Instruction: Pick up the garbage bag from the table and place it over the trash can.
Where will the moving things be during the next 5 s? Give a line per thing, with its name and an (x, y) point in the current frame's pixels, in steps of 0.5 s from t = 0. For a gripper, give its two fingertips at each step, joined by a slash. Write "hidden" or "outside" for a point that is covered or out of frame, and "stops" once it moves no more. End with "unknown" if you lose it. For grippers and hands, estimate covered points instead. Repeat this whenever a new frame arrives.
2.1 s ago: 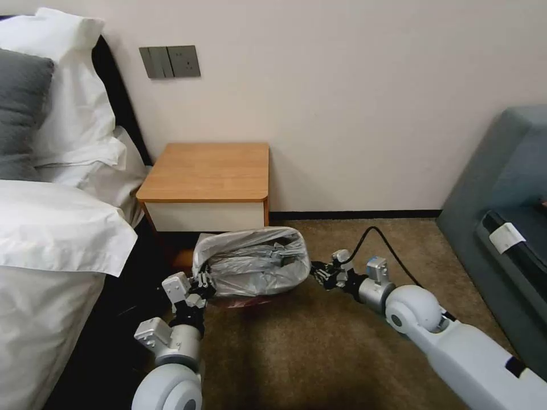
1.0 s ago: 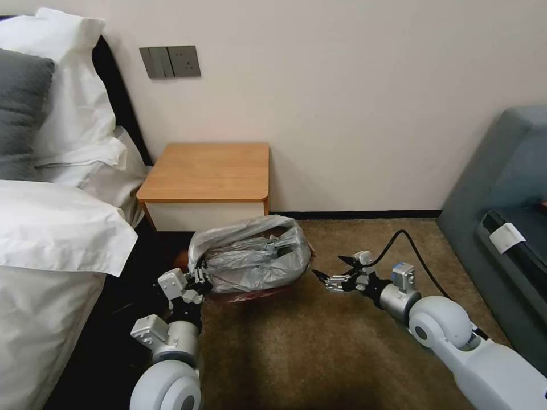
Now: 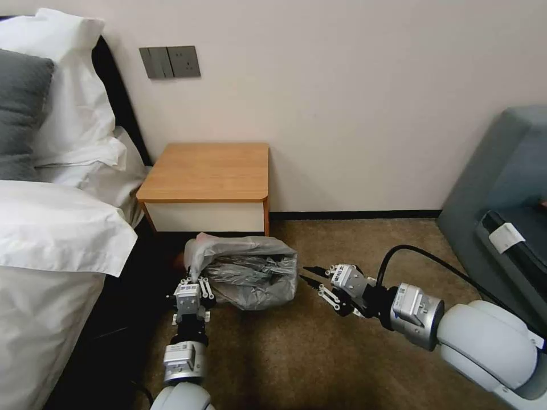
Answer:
gray plastic garbage bag: (241, 271) (244, 266) (243, 266) (249, 272) (255, 276) (258, 275) (262, 275) (262, 276) (264, 279) (263, 279) (256, 275)
small trash can: (242, 272) (244, 268) (244, 269) (249, 274) (255, 278) (258, 278) (262, 278) (262, 279) (264, 281) (263, 281) (256, 278)
robot's left gripper: (197, 256)/(200, 256) (201, 250)/(204, 250) (201, 252)/(204, 251) (206, 256)/(209, 256) (213, 261)/(216, 261) (216, 261)/(219, 261) (218, 261)/(221, 261) (219, 261)/(222, 261) (222, 262)/(225, 262) (219, 261)/(222, 261) (208, 259)/(211, 258)
robot's right gripper: (307, 270)/(304, 276) (304, 268)/(304, 269) (275, 258)/(275, 258) (266, 277)/(266, 277) (268, 279)/(268, 279) (264, 273)/(264, 274) (266, 270)/(266, 271) (265, 270)/(265, 270) (260, 267)/(260, 267) (255, 268)/(254, 268) (253, 271)/(253, 271)

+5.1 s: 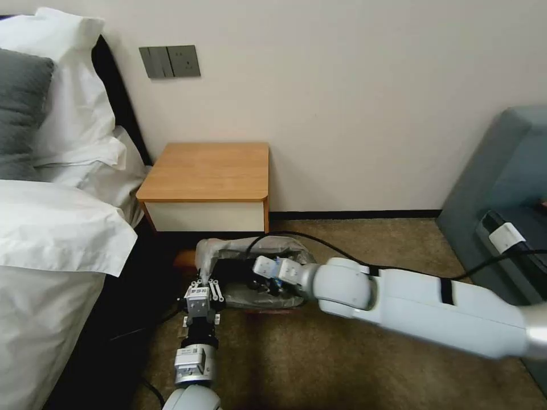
gray plastic garbage bag: (255, 274) (256, 280) (267, 290) (279, 295) (274, 292) (279, 301) (274, 298) (270, 295) (266, 292) stops
small trash can: (255, 277) (256, 282) (266, 292) (278, 297) (274, 295) (278, 302) (273, 302) (269, 302) stops
robot's left gripper: (207, 259)/(210, 259) (206, 265)/(209, 265) (215, 282)/(218, 282) (223, 290)/(226, 289) (221, 287)/(223, 287) (226, 295)/(228, 295) (228, 296)/(230, 296) (220, 298)/(237, 292) (210, 299)/(242, 288) (195, 297)/(231, 287) (157, 245)/(203, 240)
robot's right gripper: (255, 272)/(255, 272) (270, 271)/(270, 271) (295, 239)/(294, 239) (346, 218)/(346, 218) (380, 234)/(363, 235) (392, 237)/(346, 238) (392, 239)/(342, 240) (391, 239)/(342, 240) (388, 240)/(339, 242) (385, 239)/(337, 241) (415, 237)/(362, 237)

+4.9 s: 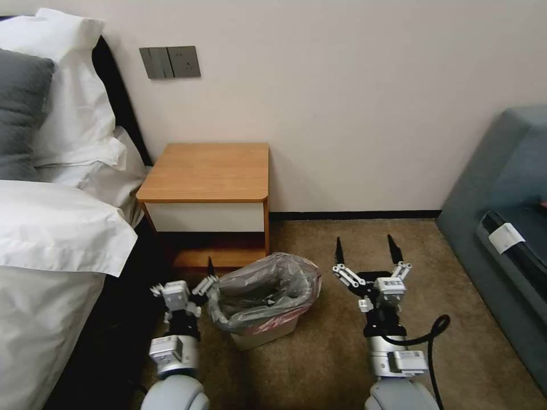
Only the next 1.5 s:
robot's left gripper: (161, 256)/(205, 249) (154, 236)/(202, 231) (146, 230)/(197, 224) (146, 230)/(196, 224)
robot's right gripper: (396, 238)/(345, 240) (499, 241)/(432, 230) (516, 250)/(445, 236) (514, 249)/(443, 236)

